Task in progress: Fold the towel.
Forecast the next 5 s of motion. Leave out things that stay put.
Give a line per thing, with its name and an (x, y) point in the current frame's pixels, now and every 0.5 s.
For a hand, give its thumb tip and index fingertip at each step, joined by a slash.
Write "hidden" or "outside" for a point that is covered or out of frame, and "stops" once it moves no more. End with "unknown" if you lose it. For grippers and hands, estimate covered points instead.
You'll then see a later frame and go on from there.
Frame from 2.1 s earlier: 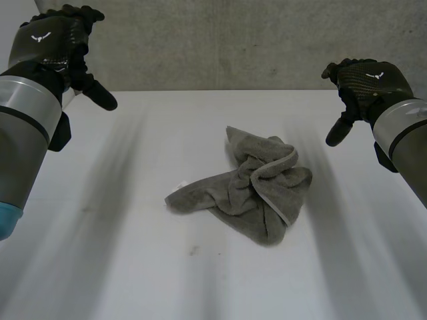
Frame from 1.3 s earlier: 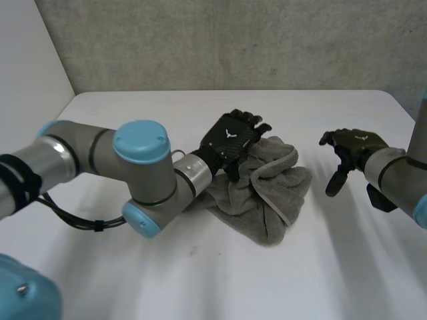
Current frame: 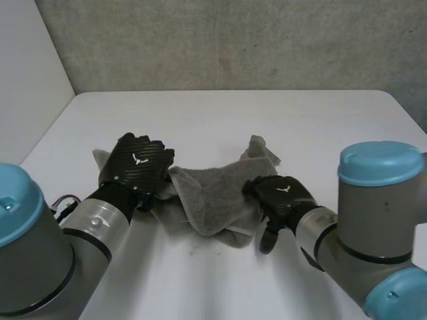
gray towel: (204, 193) (202, 180) (214, 113) (219, 100) (221, 144) (223, 180) (222, 179) (223, 175) (223, 176) (222, 178) (217, 183)
left hand: (156, 199)/(169, 172) (139, 161)/(148, 139) (119, 63)/(125, 51) (118, 54)/(123, 45) (129, 134)/(135, 119) (138, 197)/(143, 178) (135, 193)/(139, 175) (124, 190)/(127, 174) (123, 196)/(127, 180) (126, 217)/(135, 187) (114, 196)/(127, 138)
right hand: (265, 251)/(246, 191) (286, 171)/(273, 152) (317, 63)/(306, 48) (317, 68)/(307, 43) (314, 159)/(300, 116) (309, 229)/(295, 172) (295, 216)/(299, 163) (326, 198)/(326, 150) (336, 203)/(331, 189) (345, 167)/(336, 151) (340, 188)/(330, 172)

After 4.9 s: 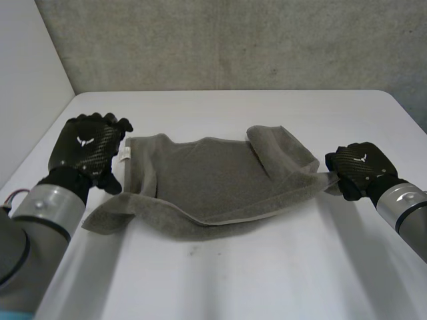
gray towel: (217, 183) (217, 183) (217, 183) (210, 112) (225, 181) (220, 167) (216, 153) (230, 181) (227, 181) stops
left hand: (117, 191)/(130, 128) (100, 215)/(112, 179) (107, 217)/(115, 199) outside (97, 105)/(105, 89) (96, 130)/(103, 115) (96, 155)/(101, 141) (77, 171)/(86, 151) (97, 166)/(104, 147) (109, 165)/(123, 117) (117, 181)/(135, 118)
right hand: (340, 187)/(331, 171) (338, 192)/(328, 176) (339, 190)/(330, 174) outside (364, 80)/(351, 67) (355, 116)/(342, 102) (346, 152)/(333, 136) (405, 164)/(389, 147) (357, 156)/(341, 138) (349, 144)/(329, 101) (355, 195)/(337, 160)

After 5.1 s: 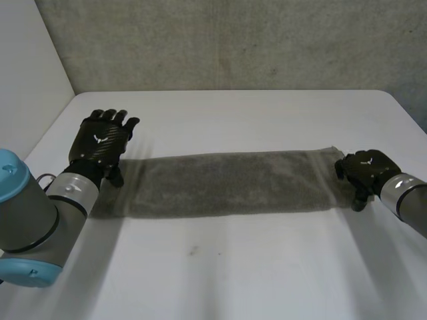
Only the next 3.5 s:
gray towel: (228, 184) (272, 189) (257, 192) (240, 193) (244, 193) (215, 197) stops
left hand: (119, 185)/(137, 120) (119, 182)/(129, 115) (121, 179)/(129, 111) (123, 175)/(130, 105) (138, 171)/(147, 97) (129, 165)/(134, 89) (155, 165)/(163, 91) (177, 177)/(180, 108)
right hand: (356, 209)/(340, 177) (411, 190)/(398, 171) (270, 150)/(252, 126) (238, 198)/(206, 155) (320, 209)/(307, 187) (179, 237)/(153, 213) (243, 192)/(218, 133) (263, 155)/(246, 92)

